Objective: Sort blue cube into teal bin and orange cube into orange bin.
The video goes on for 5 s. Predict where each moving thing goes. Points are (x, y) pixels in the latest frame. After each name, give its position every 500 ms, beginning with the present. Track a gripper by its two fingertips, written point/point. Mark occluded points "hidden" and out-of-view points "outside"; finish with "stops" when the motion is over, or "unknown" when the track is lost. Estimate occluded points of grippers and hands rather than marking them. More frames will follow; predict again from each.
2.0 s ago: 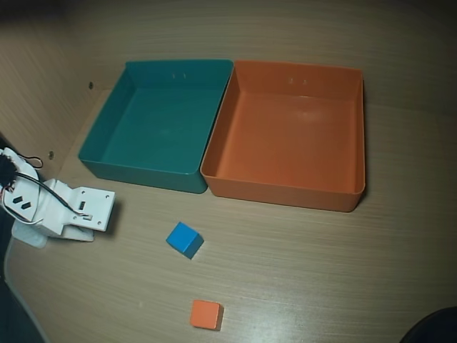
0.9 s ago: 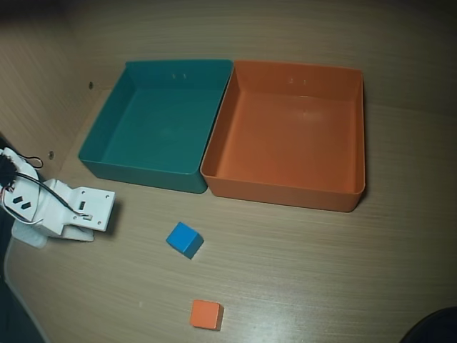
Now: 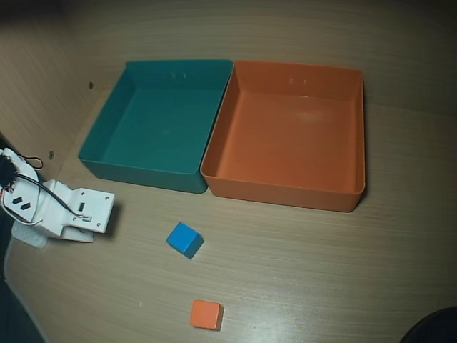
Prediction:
gripper: (92, 243)/(92, 242) (92, 242)/(92, 242) (92, 242)/(94, 237) (85, 230)/(99, 197) (126, 241)/(141, 203) (148, 250)/(172, 213) (167, 248)/(188, 213) (175, 254)/(196, 220) (175, 258)/(195, 226) (185, 262)/(204, 230) (185, 263)/(194, 248)

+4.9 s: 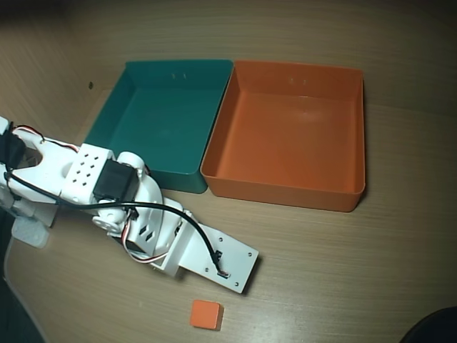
blue cube: hidden hidden hidden (162, 103) (158, 121) (168, 127) (176, 132) stops
gripper: (185, 263)/(199, 240) (194, 251)/(204, 233) (197, 123)/(199, 106) (169, 123)/(167, 111) (165, 128)/(162, 111) (165, 128)/(161, 106) (167, 138)/(167, 137) (183, 217)/(184, 216) (198, 329)/(208, 302) outside/(214, 298) outside/(228, 306)

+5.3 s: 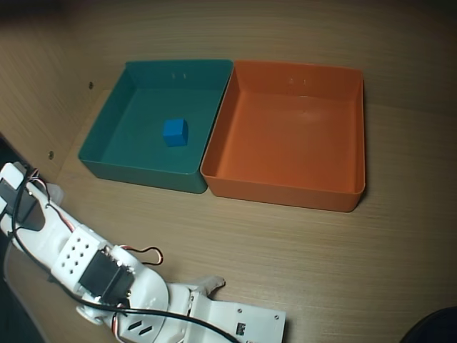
orange cube: hidden hidden hidden (238, 213) (241, 132) (254, 94) (260, 107) (262, 114) (257, 135) (256, 141) (256, 141)
gripper: outside/(227, 302) outside/(220, 330) (223, 341)/(229, 321) (258, 227)/(258, 206) (264, 138)/(258, 125) (279, 96)/(271, 84) (284, 115)/(276, 103) (285, 118)/(277, 106) (284, 116)/(268, 91) (285, 116)/(281, 110) (283, 118)/(282, 118)

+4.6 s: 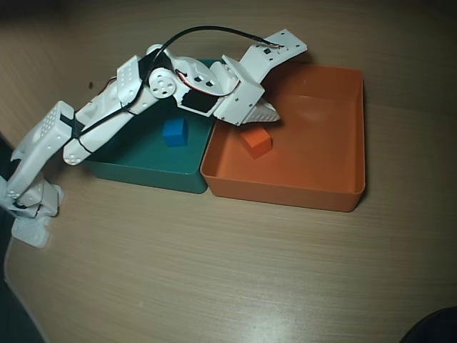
gripper: (284, 116)/(283, 115) (278, 117)/(278, 117) (216, 106)/(216, 105) (123, 193)/(123, 193) (92, 213)/(92, 213) (96, 232)/(96, 231) (100, 243)/(100, 243) (90, 242)/(91, 242) stops

